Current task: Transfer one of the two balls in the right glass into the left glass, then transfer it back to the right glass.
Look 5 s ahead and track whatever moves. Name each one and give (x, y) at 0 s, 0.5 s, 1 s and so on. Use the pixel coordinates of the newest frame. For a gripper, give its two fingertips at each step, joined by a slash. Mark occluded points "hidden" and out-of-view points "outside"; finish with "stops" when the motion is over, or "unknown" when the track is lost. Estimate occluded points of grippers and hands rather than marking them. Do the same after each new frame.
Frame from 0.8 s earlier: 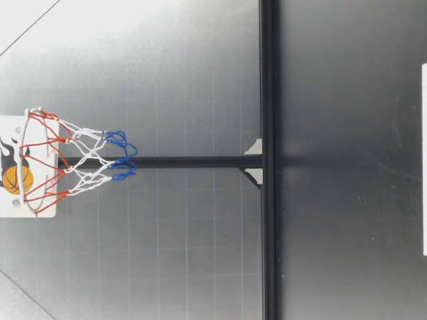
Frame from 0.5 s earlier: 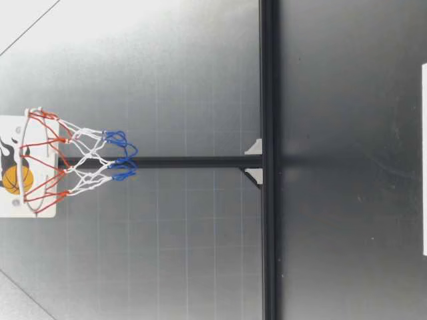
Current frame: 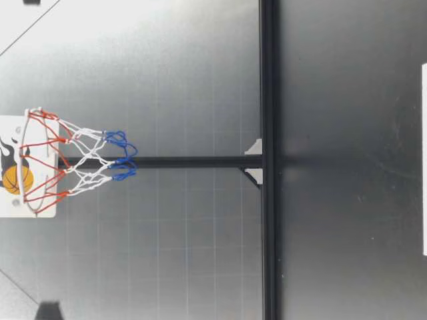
clear plastic glass: hidden (99, 280) (145, 191) (129, 176) (123, 168) (125, 165) (126, 164) (127, 164) (127, 163) (128, 164) (102, 227)
clear plastic glass: hidden (24, 35) (30, 112) (15, 134) (9, 145) (9, 149) (11, 152) (13, 155) (15, 157) (19, 141) (41, 70)
white ball: hidden (142, 277) (190, 188) (175, 172) (170, 164) (172, 161) (172, 160) (173, 159) (173, 158) (174, 159) (148, 218)
white ball: hidden hidden (3, 110) hidden (1, 145) (3, 147) (5, 149) (7, 151) (9, 153) (73, 161) (76, 245)
white ball: hidden (22, 41) (32, 125) hidden hidden hidden hidden hidden hidden (41, 121) (67, 61)
robot's left gripper: (40, 317)/outside (85, 234)/(75, 255) (130, 156)/(131, 156) (112, 134)/(105, 129) (117, 132)/(109, 127) (113, 128)/(103, 123) (116, 127)/(106, 121) (118, 127)/(108, 121) (116, 126)/(106, 119) (118, 126)/(107, 119) (120, 169)/(115, 175)
robot's right gripper: outside outside (0, 158)/outside (28, 189)/outside (27, 190)/outside (33, 193)/outside (30, 194)/outside (31, 195)/outside (38, 196)/outside (42, 195)/outside (30, 104)/outside

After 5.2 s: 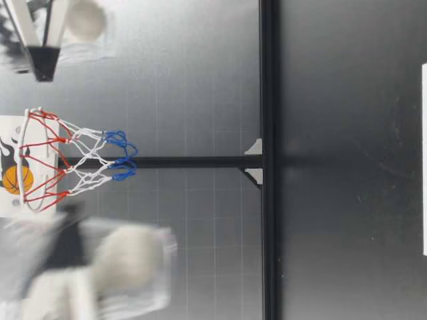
clear plastic glass: (83, 269) (32, 257) (11, 223) (11, 213) hidden (2, 232) (3, 230) (8, 233) (45, 265) (73, 311) (80, 313)
clear plastic glass: (53, 30) (66, 60) (83, 134) (96, 185) (100, 202) (103, 203) (107, 203) (114, 203) (149, 170) (125, 55) (92, 19)
white ball: (130, 257) (42, 250) (14, 227) (15, 220) hidden hidden hidden (7, 232) (70, 261) hidden hidden
white ball: (50, 298) (17, 290) hidden hidden hidden hidden (1, 223) (59, 218) (141, 189) (125, 76) (88, 16)
white ball: (85, 20) (102, 59) (125, 135) (145, 190) (155, 195) (157, 197) (161, 202) (166, 206) (195, 156) (169, 44) (132, 1)
robot's left gripper: (62, 217)/(65, 238) outside outside outside outside/(2, 186) outside/(5, 186) outside/(10, 187) outside/(21, 188) outside/(47, 214) (65, 298)/(51, 319) (100, 307)/outside
robot's right gripper: (40, 70)/(19, 61) (13, 79)/(54, 89) (33, 200)/(77, 199) (55, 240)/(96, 230) (66, 260)/(104, 245) (71, 260)/(108, 244) (74, 261)/(110, 245) (84, 261)/(117, 244) (121, 240)/(142, 227) (103, 95)/(120, 110) (56, 27)/(83, 55)

